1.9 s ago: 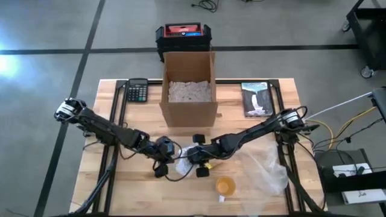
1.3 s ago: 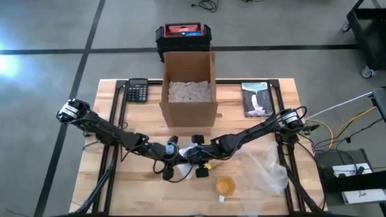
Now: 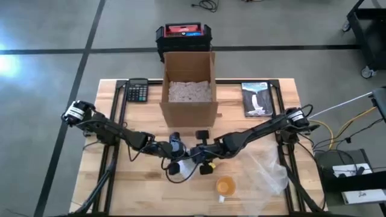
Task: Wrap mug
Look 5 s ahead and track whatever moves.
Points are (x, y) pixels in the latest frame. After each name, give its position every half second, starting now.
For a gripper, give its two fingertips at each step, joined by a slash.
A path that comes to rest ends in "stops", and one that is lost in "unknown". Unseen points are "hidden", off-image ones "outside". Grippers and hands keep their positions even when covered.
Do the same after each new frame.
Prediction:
left gripper: (190, 154)/(189, 157) (186, 154)/(185, 157) (189, 156)/(188, 158) (189, 157)/(189, 159) (189, 157)/(189, 159) (187, 160)/(186, 163) (185, 163)/(183, 166) (189, 159)/(188, 161) (185, 158)/(184, 161) (176, 157)/(175, 163) (181, 165)/(180, 168)
right gripper: (189, 156)/(190, 159) (183, 160)/(184, 163) (185, 160)/(185, 163) (200, 152)/(201, 158) (195, 156)/(196, 162) (191, 158)/(191, 162) (188, 160)/(189, 163) (188, 158)/(189, 161) (186, 159)/(187, 162) stops

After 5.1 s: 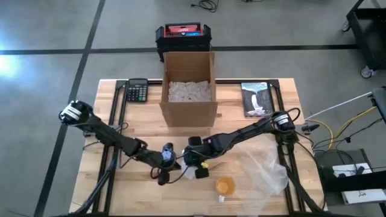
left gripper: (182, 166)/(181, 169) (187, 163)/(186, 166) (186, 160)/(185, 163) (183, 161)/(182, 164) (183, 163)/(182, 165) (188, 163)/(188, 165) (189, 162)/(188, 164) (189, 160)/(189, 163) (188, 158)/(188, 161) (185, 156)/(185, 158) (185, 159)/(185, 161)

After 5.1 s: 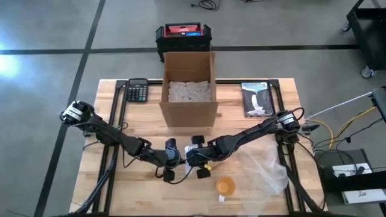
bubble-wrapped mug: (194, 160) (195, 160) (195, 159) (188, 121) (182, 83) (187, 74) (182, 86) (179, 92) stops
left gripper: (186, 160)/(186, 163) (186, 160)/(186, 163) (186, 160)/(186, 163) (182, 159)/(182, 161) (178, 157)/(178, 159) stops
right gripper: (187, 160)/(188, 163) (197, 155)/(200, 166) (191, 158)/(194, 170) (188, 122)/(190, 134) (185, 85)/(186, 98) (187, 74)/(185, 83) (197, 72)/(193, 83) (211, 100)/(209, 112) (225, 151)/(226, 163) (242, 164)/(249, 176) (245, 171)/(247, 173)

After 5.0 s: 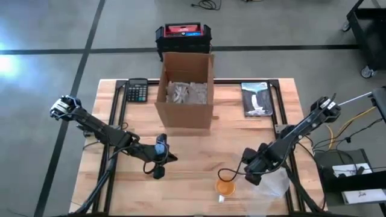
clear bubble wrap sheet: (261, 178) (253, 170) (206, 155) (194, 162) (190, 165) (192, 166) (194, 167) (196, 168) stops
left gripper: (178, 158)/(178, 160) (179, 158)/(179, 160) (177, 157)/(176, 160) (170, 160)/(166, 169) (162, 165)/(158, 172) (158, 168)/(157, 170) (156, 167)/(154, 169) (151, 166)/(149, 169) (151, 164)/(148, 169) (154, 162)/(150, 169) (158, 159)/(152, 170)
right gripper: (245, 171)/(247, 173) (236, 160)/(237, 162) (194, 160)/(195, 162) (181, 167)/(182, 170) (181, 164)/(184, 172) (200, 158)/(203, 166) (218, 157)/(219, 161) (229, 158)/(231, 161) (230, 162)/(233, 166) (224, 170)/(229, 173) (218, 177)/(226, 181)

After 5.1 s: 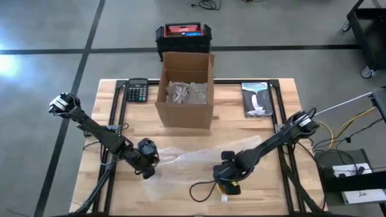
clear bubble wrap sheet: (199, 168) (199, 168) (199, 168) (199, 168) (199, 168) (199, 168) (195, 168) (186, 169) (180, 170) stops
orange and white mug: (225, 187) (224, 187) (202, 166) (201, 165) (199, 164) stops
left gripper: (159, 159)/(153, 170) (168, 150)/(163, 158) (167, 148)/(162, 157) (167, 149)/(162, 157) (167, 149)/(162, 157) (167, 149)/(162, 157) (170, 150)/(166, 157) (177, 154)/(176, 158) (184, 157)/(184, 159) (191, 158)/(190, 161) (197, 160)/(197, 162)
right gripper: (217, 178)/(225, 183) (216, 180)/(219, 183) (195, 161)/(197, 164) (201, 157)/(203, 163) (207, 153)/(209, 162) (229, 151)/(231, 161) (237, 151)/(239, 160) (221, 155)/(222, 160) (209, 158)/(209, 161) (202, 160)/(202, 163) (194, 162)/(195, 165)

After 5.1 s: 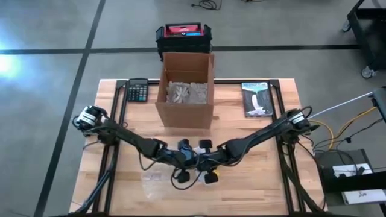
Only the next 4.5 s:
right gripper: (193, 163)/(194, 165) (200, 163)/(201, 167) (196, 164)/(197, 167) (195, 163)/(196, 166) (197, 162)/(199, 165) (205, 160)/(206, 165) (195, 162)/(197, 165) (193, 162)/(194, 165) (191, 161)/(192, 164) (189, 159)/(190, 162)

